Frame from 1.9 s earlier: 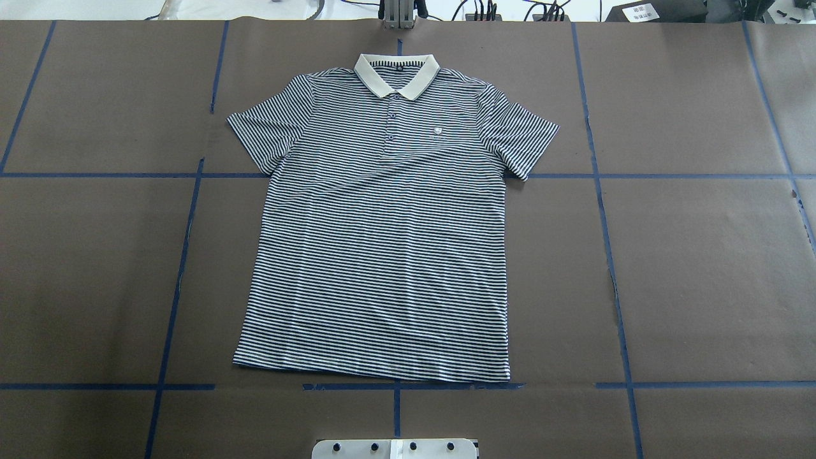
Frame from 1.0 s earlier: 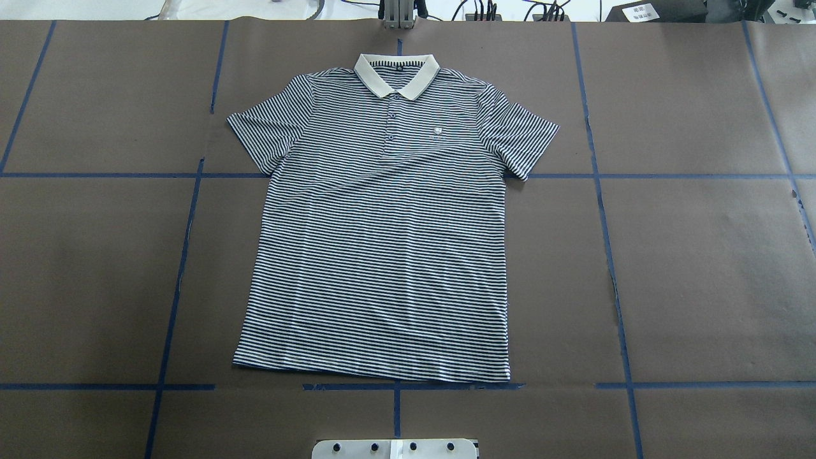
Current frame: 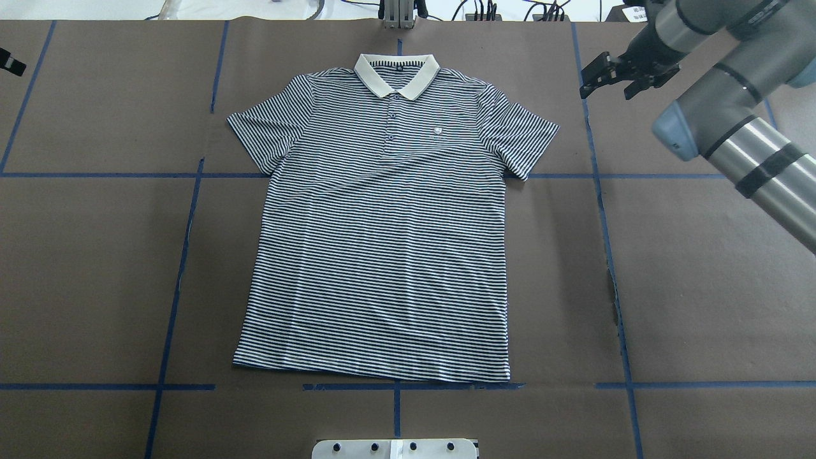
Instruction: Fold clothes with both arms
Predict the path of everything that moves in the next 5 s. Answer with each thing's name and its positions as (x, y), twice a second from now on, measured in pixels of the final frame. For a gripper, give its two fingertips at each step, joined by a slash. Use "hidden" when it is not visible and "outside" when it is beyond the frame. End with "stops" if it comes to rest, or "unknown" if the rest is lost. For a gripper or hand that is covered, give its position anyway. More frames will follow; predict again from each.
robot's left gripper: outside/(19, 71) (14, 44)/(55, 58) (16, 44)/(58, 56) (16, 44)/(58, 56) (17, 43)/(58, 56) (17, 43)/(58, 55) (17, 42)/(59, 55) (18, 42)/(59, 55) (18, 42)/(60, 55) (24, 36)/(65, 48) (104, 54)/(147, 61)
robot's right gripper: (583, 95)/(624, 96) (539, 116)/(578, 113) (536, 126)/(575, 122) (537, 133)/(572, 129) (541, 133)/(568, 130) (541, 130)/(550, 129) (531, 117)/(532, 117) (489, 109)/(490, 109) (446, 115)/(447, 115) (435, 109)/(453, 107) (424, 111)/(468, 110)

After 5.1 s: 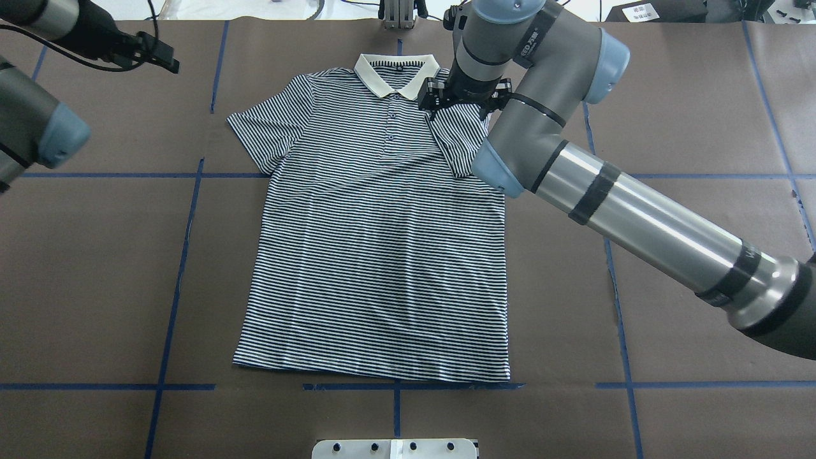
robot's left gripper: (135, 66)/(179, 70) (199, 104)/(240, 99) (209, 120)/(249, 114) (217, 123)/(253, 118) (229, 121)/(251, 118) (253, 110)/(253, 110) (325, 105)/(326, 105) (349, 106)/(350, 105) (338, 114)/(374, 100) (280, 154)/(324, 146) (231, 171)/(278, 171)
robot's right gripper: (434, 118)/(480, 118) (474, 143)/(523, 145) (473, 142)/(522, 147) (471, 142)/(520, 147) (471, 142)/(520, 147) (474, 145)/(523, 149) (477, 147)/(526, 152) (481, 150)/(529, 154) (481, 151)/(529, 155) (468, 219)/(517, 229) (465, 323)/(514, 336)

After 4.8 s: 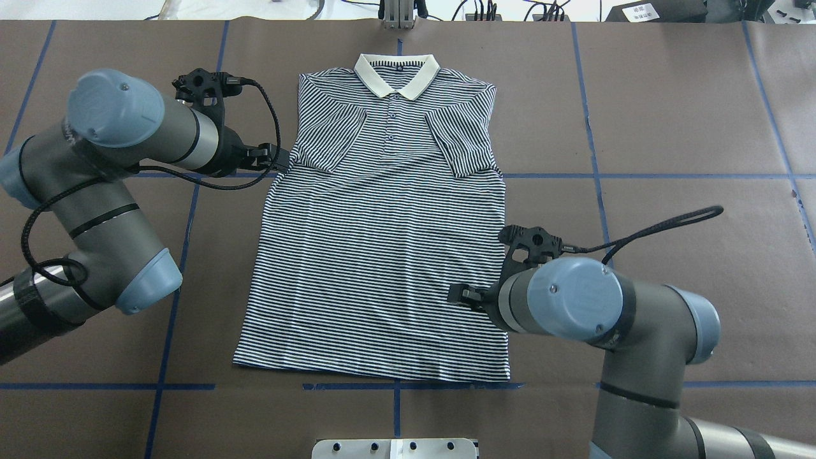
robot's left gripper: (238, 169)/(285, 168) (229, 172)/(275, 172) (229, 172)/(276, 171) (230, 171)/(277, 171) (230, 171)/(277, 171) (230, 171)/(277, 171) (229, 181)/(276, 177) (229, 281)/(275, 266) (230, 362)/(276, 341) (229, 375)/(276, 353) (229, 375)/(275, 354)
robot's right gripper: (462, 299)/(511, 312) (471, 343)/(520, 355) (475, 351)/(521, 361) (480, 357)/(520, 366) (486, 363)/(522, 371) (502, 368)/(504, 368) (497, 363)/(498, 364) (490, 348)/(492, 348) (487, 341)/(488, 341) stops

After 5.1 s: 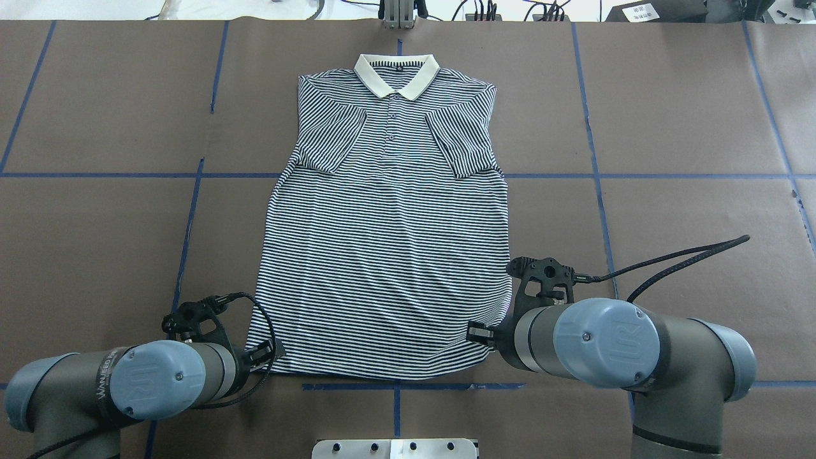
striped polo shirt: (385, 226) (385, 226) (385, 226) (385, 226) (391, 236) (402, 294) (401, 262) (399, 230) (396, 212) (396, 202) (396, 196)
robot's left gripper: (229, 375)/(274, 354) (238, 371)/(266, 358) (246, 368)/(261, 360) (254, 365)/(255, 364) (260, 377)/(261, 376) (258, 444)/(259, 443) (258, 411)/(259, 411) (253, 277)/(254, 277) (259, 195)/(260, 195) (269, 162)/(269, 162) (269, 151)/(270, 151)
robot's right gripper: (488, 338)/(489, 338) (489, 338)/(491, 338) (490, 338)/(491, 338) (490, 338)/(492, 338) (504, 353)/(506, 354) (539, 412)/(541, 412) (530, 355)/(532, 356) (529, 234)/(531, 234) (507, 154)/(509, 155) (492, 113)/(493, 114) (496, 110)/(497, 111)

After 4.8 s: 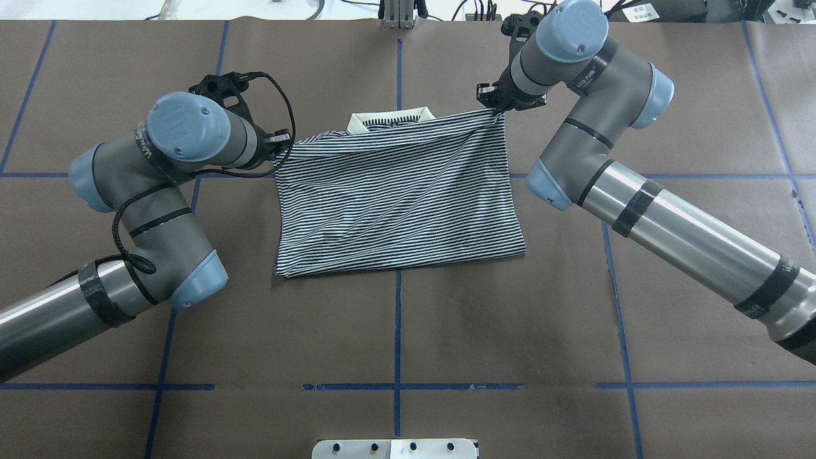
robot's left gripper: (271, 154)/(271, 154) (266, 146)/(267, 145) (266, 140)/(267, 140) (263, 135)/(264, 135) (270, 133)/(271, 133) (264, 135)/(283, 128) (255, 141)/(297, 125) (266, 141)/(309, 124) stops
robot's right gripper: (495, 110)/(496, 110) (495, 111)/(496, 111) (492, 112)/(494, 112) (492, 113)/(493, 113) (490, 112)/(492, 112) (480, 110)/(503, 112) (476, 126)/(518, 131) (491, 188)/(533, 194) (489, 216)/(531, 222) (491, 228)/(531, 233) (500, 235)/(515, 237)

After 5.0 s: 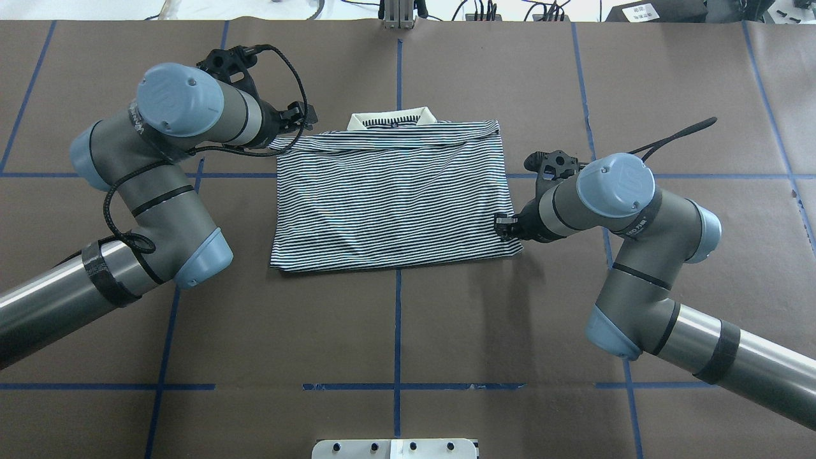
striped polo shirt: (395, 196) (405, 204) (452, 249) (487, 300) (484, 309) (483, 312) (483, 312) (483, 312) (483, 312) (471, 300) (448, 274)
robot's left gripper: (265, 141)/(308, 125) (267, 141)/(310, 124) (273, 146)/(316, 130) (278, 150)/(322, 134) (288, 174)/(332, 158) (302, 258)/(346, 239) (319, 310)/(362, 287) (326, 318)/(362, 299) (342, 308)/(347, 305) (332, 276)/(333, 275) (309, 194)/(311, 194)
robot's right gripper: (500, 235)/(515, 237) (521, 247)/(522, 247) (562, 308)/(563, 308) (588, 406)/(588, 406) (560, 409)/(586, 405) (525, 335)/(572, 333) (521, 311)/(567, 310) stops

